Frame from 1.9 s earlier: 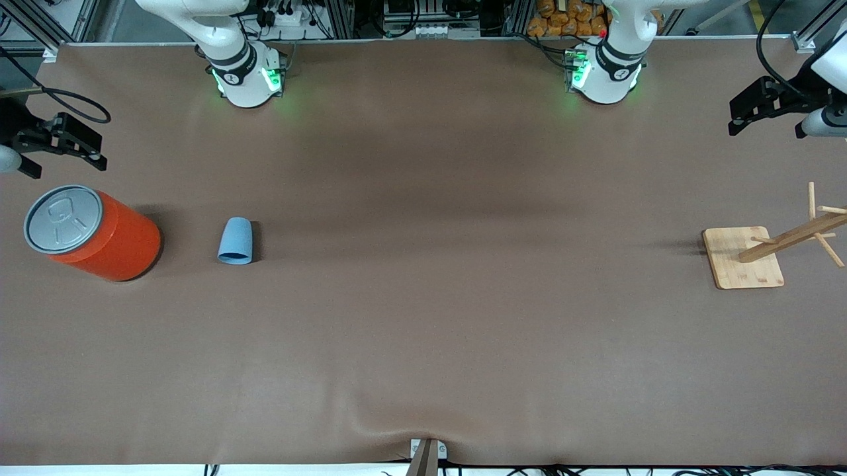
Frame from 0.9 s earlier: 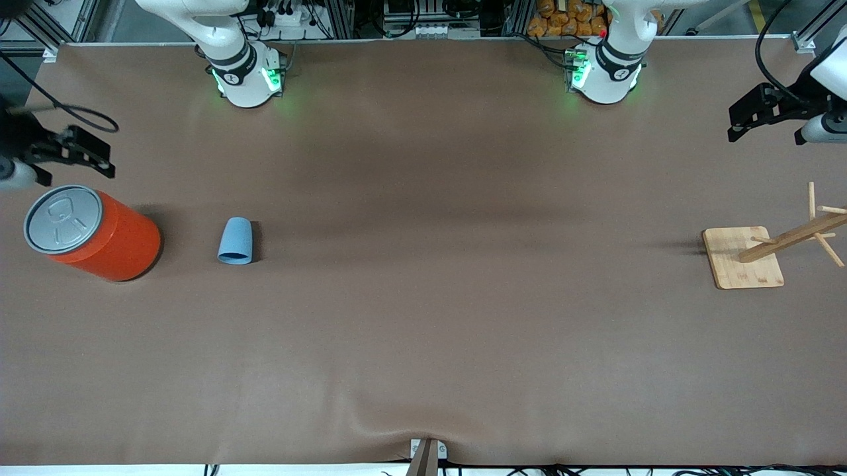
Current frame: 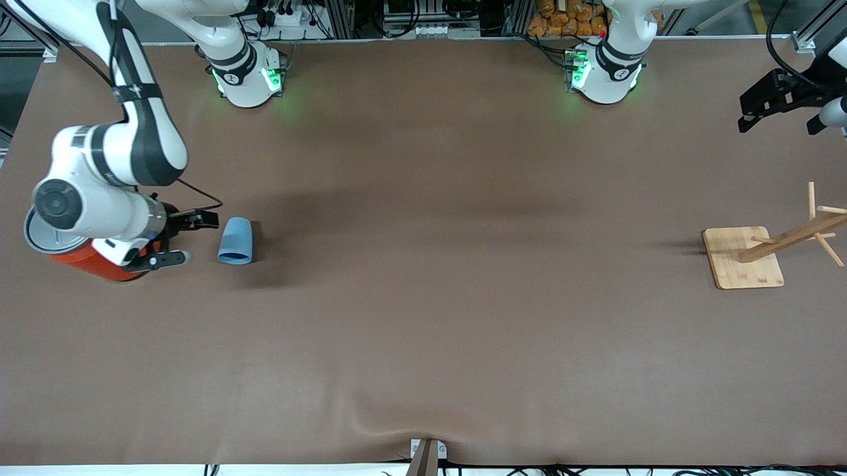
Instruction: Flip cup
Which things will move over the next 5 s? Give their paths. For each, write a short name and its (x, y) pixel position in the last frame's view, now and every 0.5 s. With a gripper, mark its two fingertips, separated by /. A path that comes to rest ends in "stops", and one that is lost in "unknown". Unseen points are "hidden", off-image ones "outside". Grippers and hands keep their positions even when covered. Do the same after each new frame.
light blue cup: (236, 241) (236, 241) (236, 241) (238, 243) (247, 258) (355, 268) (418, 257) (450, 231) (462, 223) (462, 225) (463, 234)
robot's left gripper: (742, 129)/(806, 130) (739, 129)/(802, 131) (739, 127)/(802, 129) (738, 126)/(801, 127) (738, 125)/(800, 127) (732, 128)/(793, 130) (706, 136)/(760, 136) (680, 170)/(728, 170) (652, 185)/(693, 183) (619, 203)/(650, 199) (588, 217)/(608, 218)
robot's right gripper: (175, 231)/(212, 225) (205, 231)/(240, 225) (214, 240)/(247, 234) (223, 244)/(250, 239) (231, 261)/(261, 251) (334, 271)/(360, 251) (403, 270)/(413, 241) (454, 243)/(455, 217) (463, 235)/(462, 212) stops

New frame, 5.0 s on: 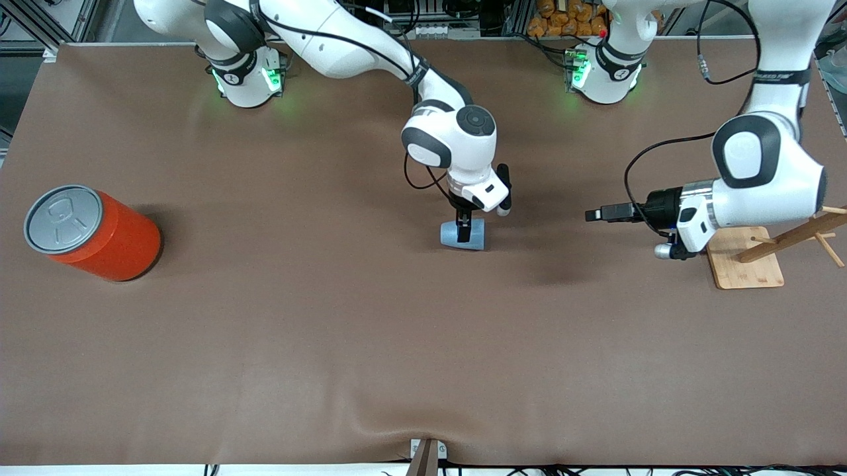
light blue cup: (463, 234) (463, 234) (463, 227) (463, 221) (463, 220) (462, 221) (463, 228) (462, 252) (479, 260) (498, 265) hidden
robot's left gripper: (587, 218)/(607, 218) (547, 228)/(563, 230) (519, 230)/(530, 237) (494, 219)/(505, 226) (483, 216)/(492, 222) (472, 219)/(478, 223) (464, 223)/(465, 224) (459, 252)/(460, 252) (472, 269)/(474, 268) (487, 277)/(489, 276) (522, 262)/(525, 262)
robot's right gripper: (461, 241)/(460, 212) (460, 230)/(460, 200) (397, 258)/(411, 222) (229, 305)/(270, 271) (88, 271)/(142, 250) (70, 212)/(127, 210) (78, 185)/(133, 184) (59, 176)/(116, 175) (52, 170)/(111, 170) (36, 162)/(98, 162) (33, 159)/(95, 159)

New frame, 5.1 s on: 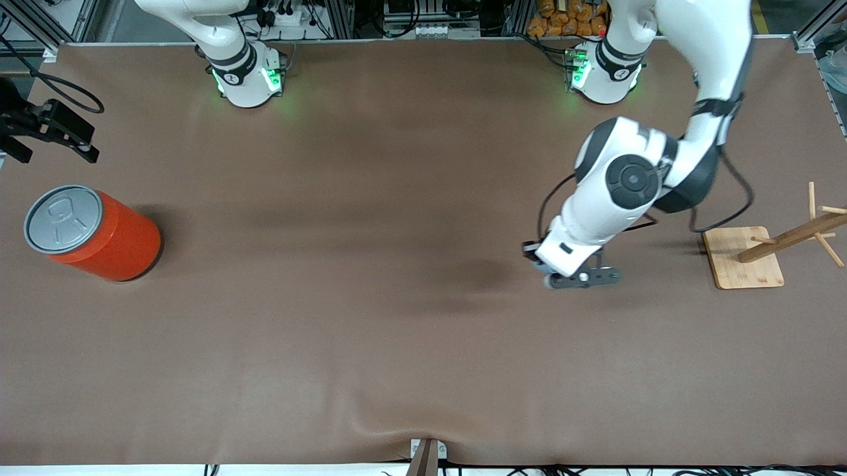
robot's left gripper: (542, 260)/(545, 260) (661, 259)/(665, 258) (657, 265)/(660, 264) (638, 281)/(641, 280) (631, 288)/(654, 283) (648, 271)/(691, 261) (674, 249)/(721, 241) (699, 211)/(747, 202) (714, 196)/(764, 186) (736, 192)/(789, 181) (723, 171)/(778, 162)

